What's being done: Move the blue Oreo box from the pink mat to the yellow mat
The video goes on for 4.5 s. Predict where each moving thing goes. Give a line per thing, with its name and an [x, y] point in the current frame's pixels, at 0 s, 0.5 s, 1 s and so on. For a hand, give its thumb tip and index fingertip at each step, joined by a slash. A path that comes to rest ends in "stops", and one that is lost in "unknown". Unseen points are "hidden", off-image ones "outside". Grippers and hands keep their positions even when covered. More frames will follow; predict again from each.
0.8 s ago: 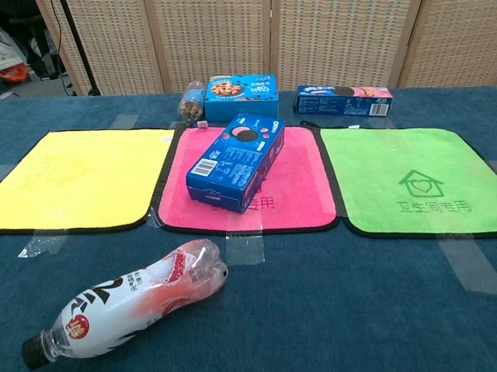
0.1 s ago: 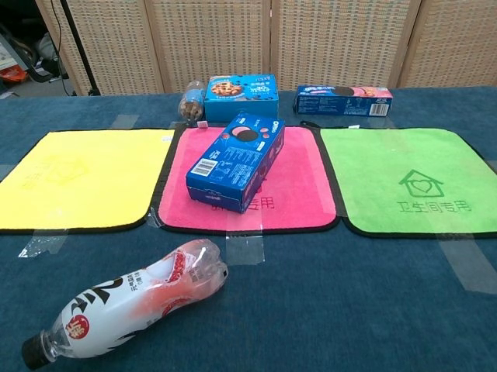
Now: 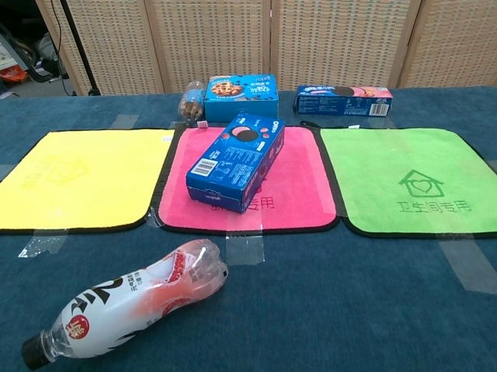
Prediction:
large blue Oreo box: [236, 162] [236, 162] [236, 162] [236, 162] [236, 162] [200, 161] [144, 161] [88, 165] [54, 167] [54, 167]
five-fingered robot hand: outside outside [220, 100]/[246, 124] [280, 137]/[301, 145] [287, 158]/[304, 166] [239, 153]/[256, 164] [163, 148]/[186, 160] [95, 145]/[125, 158] [52, 132]/[84, 105] [40, 117]/[71, 30]

